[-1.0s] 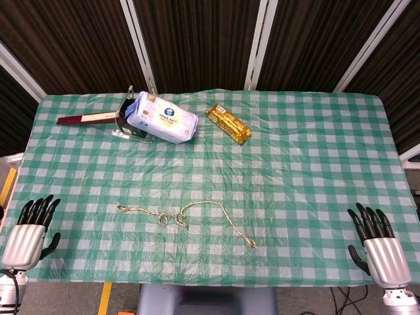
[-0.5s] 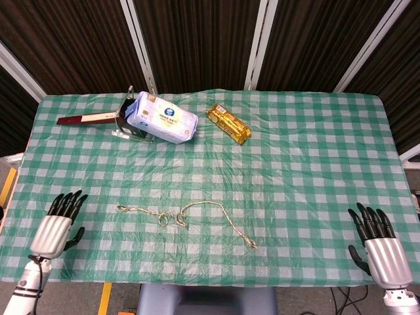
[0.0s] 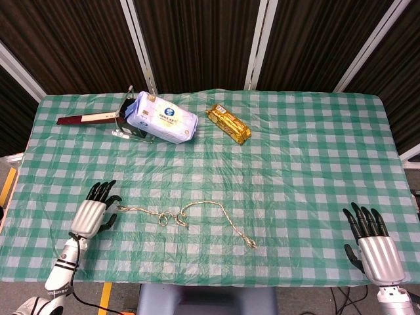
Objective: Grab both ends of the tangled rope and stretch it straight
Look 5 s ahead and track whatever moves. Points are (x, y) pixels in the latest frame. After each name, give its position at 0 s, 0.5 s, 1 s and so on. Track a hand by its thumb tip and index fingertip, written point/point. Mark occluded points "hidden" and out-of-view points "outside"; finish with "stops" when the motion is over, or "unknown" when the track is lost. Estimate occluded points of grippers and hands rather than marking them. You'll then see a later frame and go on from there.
left robot hand: (115, 215)/(121, 199) (124, 213)/(128, 202) (125, 212)/(127, 207) (126, 211)/(125, 208) (124, 212)/(123, 209) (121, 212)/(121, 208) (118, 210)/(117, 207) (115, 209)/(115, 206) (114, 209)/(114, 205) (112, 208)/(112, 205) (108, 205)/(108, 201)
right robot hand: (346, 245)/(345, 209) (346, 244)/(345, 208) (346, 243)/(345, 208) (346, 244)/(345, 208) (327, 241)/(322, 207) (280, 243)/(274, 227) (259, 246)/(253, 235) (251, 245)/(246, 236) (251, 245)/(247, 240) (252, 246)/(249, 241) (271, 234)/(270, 229)

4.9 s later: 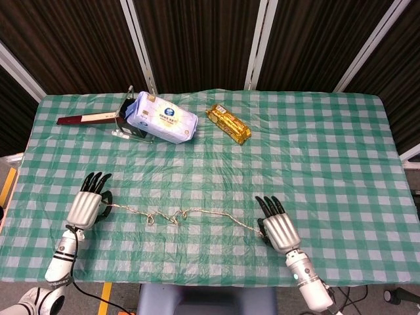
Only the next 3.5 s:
beige twisted rope: (183, 217) (195, 213) (211, 203) (216, 204) (219, 204) (220, 203) (222, 203) (224, 204)
left robot hand: (109, 206)/(109, 203) (102, 199)/(102, 196) (95, 194)/(95, 190) (100, 195)/(100, 192) (102, 197)/(105, 188) (101, 199)/(104, 173) (90, 198)/(91, 168) (96, 202)/(96, 172)
right robot hand: (264, 238)/(262, 233) (298, 218)/(298, 213) (331, 211)/(333, 207) (337, 213)/(338, 209) (337, 215)/(337, 211) (335, 218)/(335, 213) (340, 219)/(339, 211) (343, 222)/(341, 183)

